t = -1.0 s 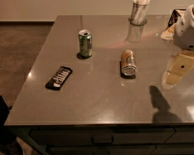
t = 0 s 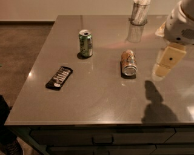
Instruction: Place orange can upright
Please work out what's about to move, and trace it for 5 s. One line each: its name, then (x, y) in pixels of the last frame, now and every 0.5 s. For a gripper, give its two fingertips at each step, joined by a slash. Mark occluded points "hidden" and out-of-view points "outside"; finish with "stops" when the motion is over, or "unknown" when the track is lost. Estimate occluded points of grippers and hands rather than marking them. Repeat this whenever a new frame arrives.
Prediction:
orange can: (129, 63) (129, 63) (129, 63) (129, 63) (129, 63) (129, 63) (129, 63) (129, 62) (129, 61) (130, 52) (128, 46)
robot gripper: (156, 79)/(156, 34) (135, 71)/(149, 35) (121, 63)/(148, 39) (113, 57)/(149, 43) (112, 54)/(152, 46) (113, 56)/(154, 52) (114, 59)/(154, 58) (116, 62)/(144, 60) (119, 61)/(137, 58) (120, 52)/(135, 48) (119, 46)/(131, 41)

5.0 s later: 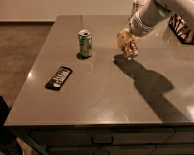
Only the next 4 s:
orange can: (128, 46) (126, 42) (124, 40) (125, 39) (125, 41) (123, 42) (122, 44) (122, 45) (121, 46)
robot gripper: (119, 46)/(131, 41) (117, 42)/(126, 36) (115, 39)/(122, 32) (116, 38)/(122, 31) (117, 40)/(122, 33) (115, 42)/(121, 35) (115, 44)/(121, 36) (114, 45)/(122, 37) (112, 45)/(121, 35)

